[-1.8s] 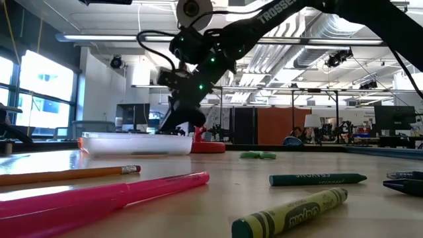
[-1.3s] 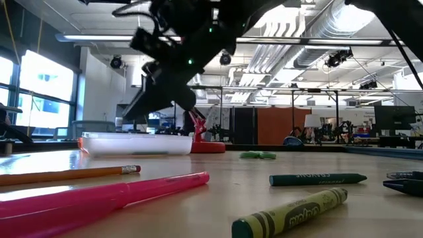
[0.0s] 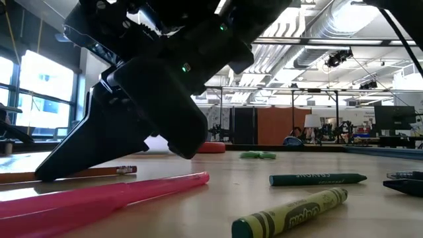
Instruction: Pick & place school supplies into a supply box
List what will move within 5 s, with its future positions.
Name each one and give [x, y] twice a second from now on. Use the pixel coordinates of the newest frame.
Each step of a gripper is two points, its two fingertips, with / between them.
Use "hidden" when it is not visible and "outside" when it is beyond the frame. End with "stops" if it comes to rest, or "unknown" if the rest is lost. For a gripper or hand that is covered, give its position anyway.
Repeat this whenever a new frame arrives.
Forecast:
orange pencil: [54, 175] [54, 175] [131, 132] [146, 124] [139, 127] hidden hidden hidden hidden hidden hidden
robot's right gripper: [43, 182]/[45, 178] [61, 191]/[61, 190] [139, 118]/[139, 118] [162, 124]/[162, 124] [153, 132]/[153, 132] [148, 127]/[148, 125] [153, 108]/[153, 105] [218, 88]/[216, 85] [367, 41]/[362, 40] outside outside

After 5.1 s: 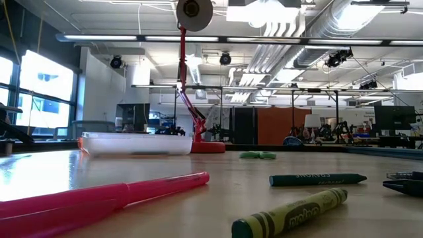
robot's right gripper: outside outside outside outside outside [213, 100]/[213, 100] [153, 123]/[154, 123] [150, 134]/[151, 133] [161, 112]/[162, 108] [254, 73]/[253, 72] outside

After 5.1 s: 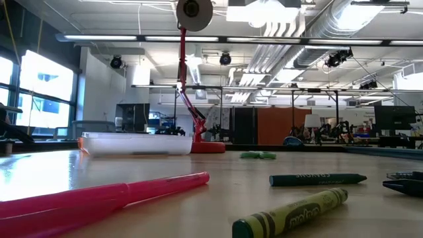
clear and black pen: [411, 176] [411, 176] [411, 176] [410, 175] [394, 169] [313, 138] [225, 119] [155, 122] hidden hidden hidden
robot's right gripper: outside outside outside/[421, 169] outside/[420, 180] [413, 218]/[408, 215] [315, 169]/[315, 168] [182, 83]/[182, 83] [120, 118]/[120, 118] [126, 123]/[128, 119] [179, 104]/[177, 103] [254, 55]/[253, 56]

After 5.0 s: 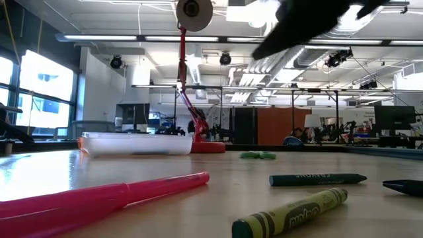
dark green crayon: [317, 179] [317, 179] [317, 179] [317, 179] [278, 172] [238, 165] [215, 160] [210, 157] stops
robot's right gripper: [254, 55]/[253, 56] [294, 90]/[287, 93] [309, 134]/[291, 134] [328, 204]/[306, 192] [309, 193]/[306, 191] [222, 94]/[221, 94] [214, 141]/[212, 140] [200, 171]/[195, 168] [185, 126]/[185, 124] [207, 139]/[211, 136] [207, 147]/[211, 146]

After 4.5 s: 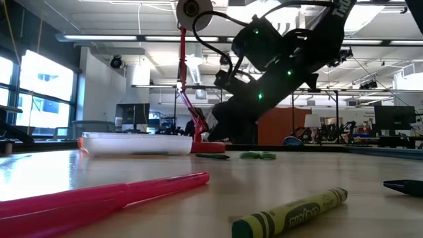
dark green crayon: [212, 156] [212, 156] [211, 156] [199, 152] [162, 134] hidden hidden hidden hidden hidden hidden
pink pen: [96, 202] [96, 202] [96, 202] [96, 202] [96, 202] [96, 202] [96, 202] [96, 202] [96, 202] [99, 187] [95, 186]
robot's right gripper: [207, 139]/[211, 136] [207, 147]/[211, 146] [211, 170]/[214, 168] [197, 148]/[198, 148] [149, 105]/[149, 105] [140, 140]/[141, 138] [140, 100]/[142, 98] [141, 96]/[134, 100] [170, 159]/[155, 154] [176, 174]/[164, 168] [163, 227]/[155, 221]

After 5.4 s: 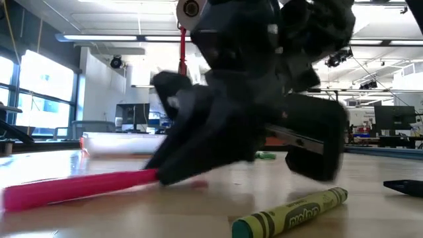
pink pen: [103, 183] [146, 100] [137, 124] hidden hidden hidden hidden hidden hidden hidden hidden
black pen: [410, 187] [410, 187] [410, 187] [410, 187] [410, 187] [409, 187] [408, 187] [407, 188] [404, 188] [400, 188] [397, 189]
robot's right gripper: [153, 178]/[150, 175] [153, 101]/[152, 100] [147, 125]/[146, 124] [141, 120]/[141, 117] [157, 93]/[155, 91] [264, 104]/[258, 102] outside outside outside outside [411, 223]/[404, 217]

